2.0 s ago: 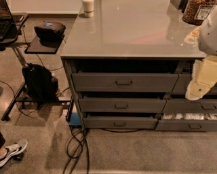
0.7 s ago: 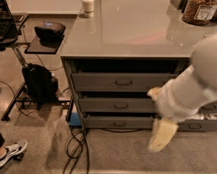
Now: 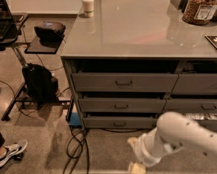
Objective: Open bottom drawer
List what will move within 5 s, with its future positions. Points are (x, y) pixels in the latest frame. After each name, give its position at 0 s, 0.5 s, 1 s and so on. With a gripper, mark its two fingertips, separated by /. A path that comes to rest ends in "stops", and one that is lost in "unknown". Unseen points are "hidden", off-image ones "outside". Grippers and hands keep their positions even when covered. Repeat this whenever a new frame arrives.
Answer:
robot gripper: (129, 140)/(131, 173) (123, 147)/(119, 173) (119, 147)/(111, 173) (121, 143)/(111, 171) (124, 141)/(111, 170) (132, 135)/(119, 163) (140, 129)/(126, 156) (140, 129)/(129, 155) (140, 128)/(129, 152) (139, 128)/(127, 152) (136, 130)/(124, 153)

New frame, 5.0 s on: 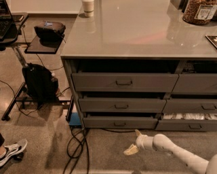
robot gripper: (136, 130)/(124, 153) (138, 126)/(127, 149) (140, 122)/(130, 145) (143, 119)/(133, 140) (140, 118)/(130, 140) (136, 118)/(127, 139) (134, 117)/(124, 138) (133, 117)/(122, 138) (132, 117)/(123, 133) (132, 117)/(125, 129) (132, 117)/(125, 127)

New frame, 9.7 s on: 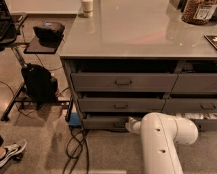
robot gripper: (130, 118)/(126, 125) (130, 117)/(124, 132) (131, 115)/(123, 134) (133, 113)/(124, 133) (134, 112)/(125, 133) (135, 113)/(125, 133) (142, 116)/(132, 137) (151, 120)/(141, 142) (156, 122)/(147, 145) (150, 118)/(143, 140) (146, 115)/(142, 138)

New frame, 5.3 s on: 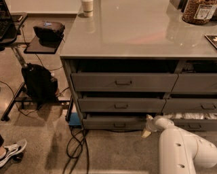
gray drawer with black handle: (120, 122) (120, 122) (120, 122) (120, 122) (120, 122) (120, 123) (120, 123) (120, 124) (120, 125) (120, 126) (120, 127)
robot gripper: (148, 115)/(142, 137) (149, 115)/(143, 137) (147, 116)/(143, 134) (143, 117)/(141, 130) (140, 118)/(139, 126) (140, 118)/(139, 126) (139, 118)/(139, 127) (140, 120)/(139, 129) (140, 123)/(139, 132) (140, 126)/(139, 134) (141, 127)/(140, 137)

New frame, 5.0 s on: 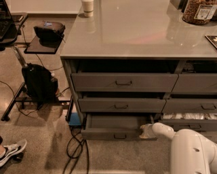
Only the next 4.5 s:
robot gripper: (141, 127)/(140, 137) (141, 129)/(140, 138) (142, 131)/(141, 140) (143, 132)/(142, 140) (143, 133)/(143, 140) (144, 135)/(143, 141) (144, 137)/(144, 142) (146, 142)/(146, 146) (145, 146)/(145, 150) (145, 144)/(145, 147)

